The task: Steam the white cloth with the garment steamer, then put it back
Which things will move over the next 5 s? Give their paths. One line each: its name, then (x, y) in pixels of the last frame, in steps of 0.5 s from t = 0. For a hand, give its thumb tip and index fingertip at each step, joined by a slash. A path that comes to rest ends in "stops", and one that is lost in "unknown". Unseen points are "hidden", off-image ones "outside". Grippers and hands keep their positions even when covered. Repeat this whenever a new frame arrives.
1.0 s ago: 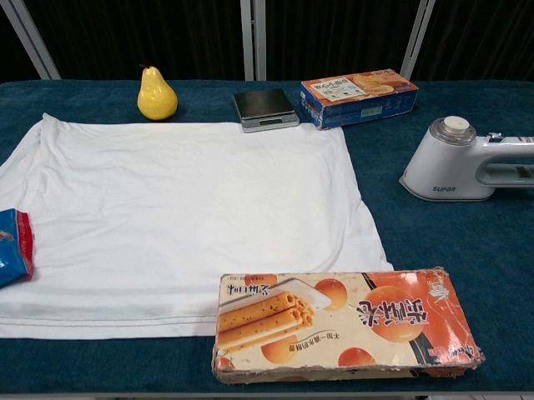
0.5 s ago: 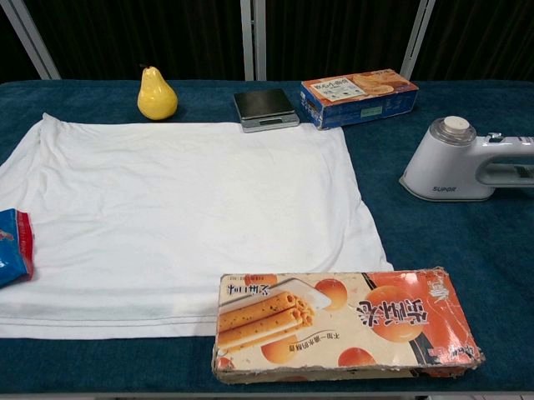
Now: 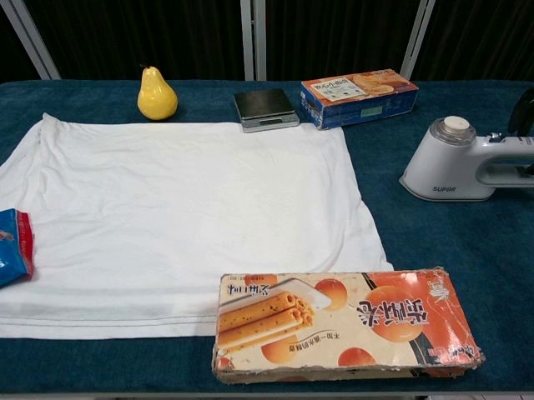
white handheld garment steamer: (476, 163) (476, 163) (476, 163) (475, 164) (466, 168) (453, 168) (443, 114) (411, 101) (350, 136) (286, 189) (319, 167)
left robot hand: outside outside outside outside outside outside outside (56, 215)/(103, 198) (65, 233)/(110, 216) (71, 237)/(115, 218) (71, 238)/(116, 219)
right robot hand: (526, 172)/(510, 131) (503, 178)/(492, 138) (497, 185)/(488, 139) (490, 198)/(485, 144) (479, 203)/(478, 150) (465, 194)/(463, 149) (455, 139)/(463, 86) (416, 127)/(422, 71) (355, 158)/(351, 108) (294, 208)/(281, 163) (323, 187)/(315, 144)

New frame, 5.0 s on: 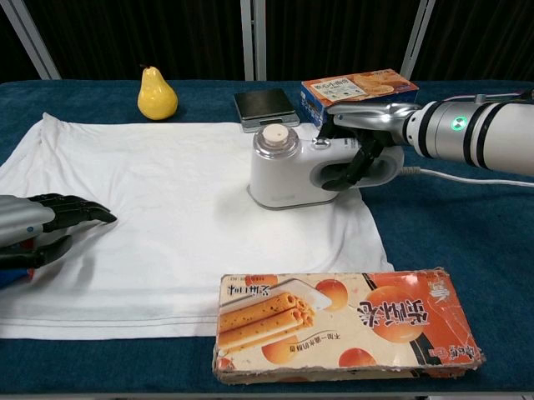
white handheld garment steamer: (319, 167) (364, 141) (296, 163) (318, 142) (313, 117) (297, 129) (328, 132) (403, 132) (454, 145) (448, 147) (448, 147)
left robot hand: (71, 238)/(116, 219) (69, 238)/(115, 219) (69, 235)/(115, 217) (73, 236)/(118, 217) (77, 234)/(123, 215) (76, 234)/(122, 215) (76, 233)/(121, 214) (64, 213)/(112, 193) (29, 176)/(77, 153) (0, 162)/(45, 134) outside
right robot hand: (323, 187)/(315, 144) (364, 162)/(362, 118) (301, 185)/(294, 143) (319, 162)/(316, 122) (314, 138)/(317, 95) (297, 149)/(299, 108) (327, 151)/(331, 111) (404, 151)/(409, 110) (471, 169)/(459, 119) (495, 168)/(482, 115) (519, 152)/(532, 108)

